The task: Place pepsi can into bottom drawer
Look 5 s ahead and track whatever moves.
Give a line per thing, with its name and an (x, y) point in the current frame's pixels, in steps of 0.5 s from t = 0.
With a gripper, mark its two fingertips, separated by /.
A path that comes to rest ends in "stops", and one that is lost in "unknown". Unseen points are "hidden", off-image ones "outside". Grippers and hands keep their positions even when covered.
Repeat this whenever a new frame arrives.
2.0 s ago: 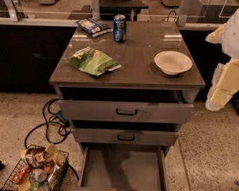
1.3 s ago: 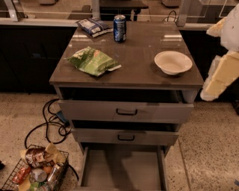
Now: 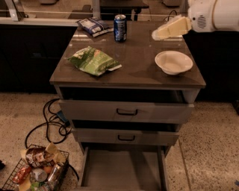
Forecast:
robot gripper: (154, 36)/(189, 2) (145, 28)/(184, 5) (143, 23)/(182, 4) (138, 21)/(173, 5) (129, 19)/(161, 5) (123, 19)/(152, 5) (117, 19)/(145, 6) (111, 22)/(138, 9) (107, 25)/(132, 12) (107, 26)/(127, 16) (111, 26)/(119, 21)

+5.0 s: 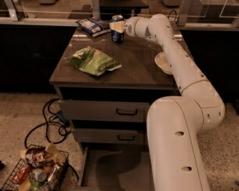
blue pepsi can: (117, 29) (116, 29) (115, 29) (116, 28) (120, 23) (130, 18) (140, 15) (147, 20) (154, 24) (153, 27) (149, 44)
robot gripper: (111, 26)/(119, 21) (110, 26)/(118, 21) (109, 26)/(117, 21) (110, 25)/(118, 20) (114, 21)/(122, 16) (123, 16)/(132, 10) (132, 12)/(142, 7) (139, 17)/(149, 10) (146, 22)/(156, 14) (145, 25)/(155, 17) (141, 43)/(152, 32)

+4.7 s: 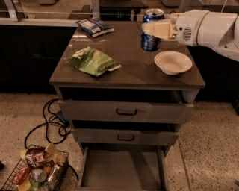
blue pepsi can: (152, 30) (148, 51) (142, 72) (136, 87) (132, 94) (122, 114) (115, 134) (111, 145) (109, 148) (106, 151) (102, 160)
robot gripper: (144, 28)/(155, 20) (139, 50)/(151, 39) (133, 72)/(146, 58) (127, 87)/(139, 73) (123, 94)/(134, 79) (115, 116)/(125, 101) (108, 137)/(118, 122) (105, 148)/(114, 133) (102, 151)/(111, 136) (99, 155)/(108, 140) (96, 164)/(105, 149)

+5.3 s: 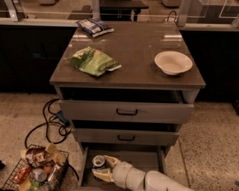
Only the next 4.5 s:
blue pepsi can: (99, 168) (97, 172) (96, 172) (99, 170) (101, 167) (102, 162) (103, 158) (103, 162) stops
robot gripper: (93, 172)/(102, 158) (91, 175)/(99, 161) (90, 174)/(99, 162) (94, 173)/(102, 161) (96, 169)/(103, 158) (97, 165)/(104, 154) (98, 160)/(105, 150) (98, 164)/(105, 154) stops

